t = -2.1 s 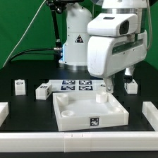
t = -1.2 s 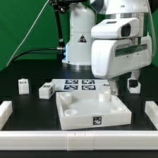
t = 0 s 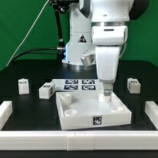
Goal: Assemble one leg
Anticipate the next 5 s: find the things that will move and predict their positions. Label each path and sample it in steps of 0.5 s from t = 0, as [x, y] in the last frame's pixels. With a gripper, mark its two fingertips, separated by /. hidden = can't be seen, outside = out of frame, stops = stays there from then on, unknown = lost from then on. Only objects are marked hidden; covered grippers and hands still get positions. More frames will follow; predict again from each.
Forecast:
white square tabletop: [92, 110] [92, 110] [92, 110] [92, 110] [92, 110] [92, 110] [92, 111] [97, 113] [111, 117] [122, 119] [122, 119]
gripper: [107, 95]/[107, 87] [103, 95]/[98, 87] [100, 96]/[94, 88] [95, 100]/[90, 91] [94, 103]/[90, 94] [92, 100]/[90, 96] [91, 99]/[91, 98] [93, 100]/[93, 99] [107, 105]/[107, 104] [122, 107]/[121, 106] [123, 110]/[119, 103]

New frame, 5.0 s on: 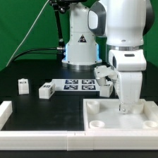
gripper: [123, 110]/[119, 103] [123, 112]/[119, 102] [130, 97]/[127, 89] [131, 90]/[134, 83] [124, 89]/[142, 84] [125, 87]/[148, 86] [128, 88]/[149, 86] [130, 87]/[151, 85] [127, 85]/[147, 84] [125, 83]/[144, 82] [125, 85]/[144, 84]

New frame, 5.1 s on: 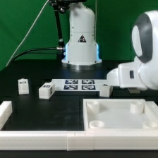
white table leg: [134, 86] hidden hidden hidden [135, 72] [136, 68] [136, 69] [136, 72] [134, 72] [130, 71] [133, 75]
gripper: [124, 83]/[143, 83] [126, 87]/[142, 86] [130, 87]/[138, 87] [130, 87]/[138, 87] [130, 71]/[139, 71] [133, 69]/[142, 69] [133, 68]/[142, 68] [132, 69]/[142, 68] [130, 68]/[140, 67] [125, 67]/[135, 66] [123, 65]/[134, 64]

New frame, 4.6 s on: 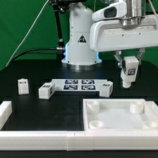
white table leg: [130, 71] [134, 76] [141, 79] [147, 80] [148, 85] [149, 92] [150, 99] [151, 103] [154, 104] [155, 104] [153, 105]
gripper: [125, 67]/[135, 66] [124, 66]/[136, 64] [136, 75]/[149, 73] [141, 74]/[154, 72] [140, 82]/[154, 81] [142, 87]/[155, 85] [143, 92]/[156, 91] [143, 97]/[157, 95] [150, 97]/outside [149, 97]/outside [148, 96]/outside

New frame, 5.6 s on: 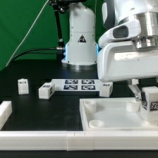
gripper: [144, 100]/[157, 98] [143, 103]/outside [137, 104]/outside [137, 104]/outside [133, 98]/outside [135, 101]/outside [138, 102]/outside [144, 101]/[157, 98] [144, 99]/outside [146, 98]/[157, 102] [141, 96]/outside

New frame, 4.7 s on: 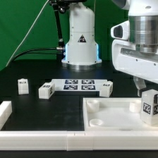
gripper: [146, 97]/[157, 102] [138, 97]/outside [133, 102]/outside [138, 103]/outside [144, 102]/[157, 100] [144, 100]/outside [145, 99]/outside [136, 99]/outside [137, 104]/outside [143, 104]/outside [145, 103]/outside

